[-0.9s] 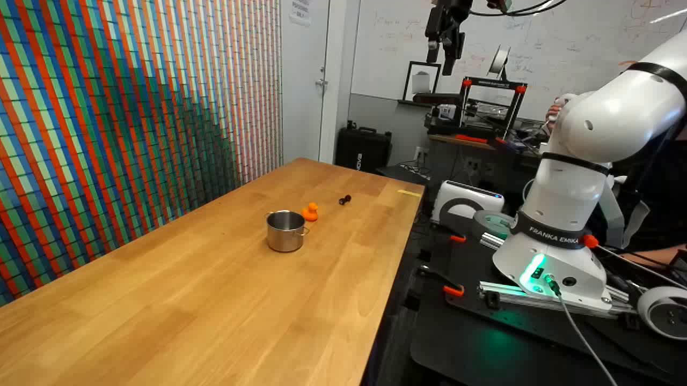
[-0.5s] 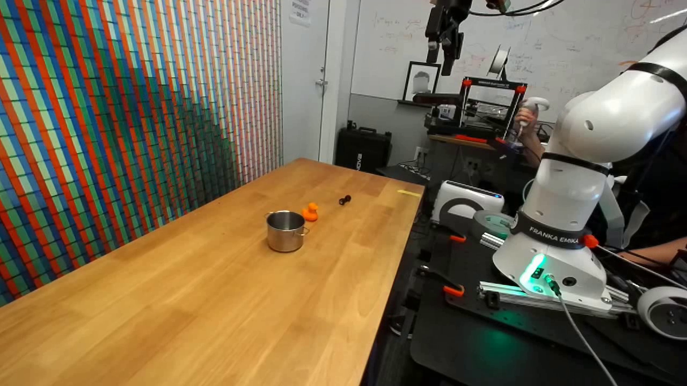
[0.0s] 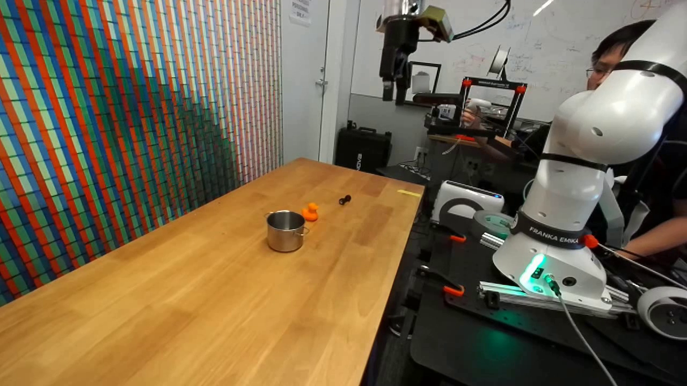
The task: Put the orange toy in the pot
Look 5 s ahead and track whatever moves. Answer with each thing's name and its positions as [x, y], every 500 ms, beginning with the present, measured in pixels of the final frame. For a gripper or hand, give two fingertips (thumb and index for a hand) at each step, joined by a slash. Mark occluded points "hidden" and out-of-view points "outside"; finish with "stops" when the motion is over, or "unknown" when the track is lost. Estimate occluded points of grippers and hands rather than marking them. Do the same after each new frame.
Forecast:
orange rubber duck toy: [310, 212] [310, 212] [310, 212] [310, 212] [310, 212] [311, 212] [313, 207] [313, 195] [307, 190] hidden hidden
human hand on the left: [472, 110]/[464, 116] [454, 119]/[447, 126] [449, 142]/[440, 147] [436, 149]/[427, 153] [428, 147]/[419, 151] [432, 145]/[424, 149] [447, 135]/[439, 139] [454, 124]/[445, 128] [447, 130]/[437, 135] [453, 119]/[443, 124] [466, 103]/[456, 108]
gripper: [399, 106]/[388, 103] [349, 153]/[337, 160] [337, 173]/[325, 185] [336, 195]/[319, 208] [327, 211]/[309, 225] [314, 216]/[300, 226] [319, 215]/[310, 221] [319, 197]/[309, 202] [310, 203]/[299, 207] [301, 209]/[285, 214] [303, 194]/[277, 201]

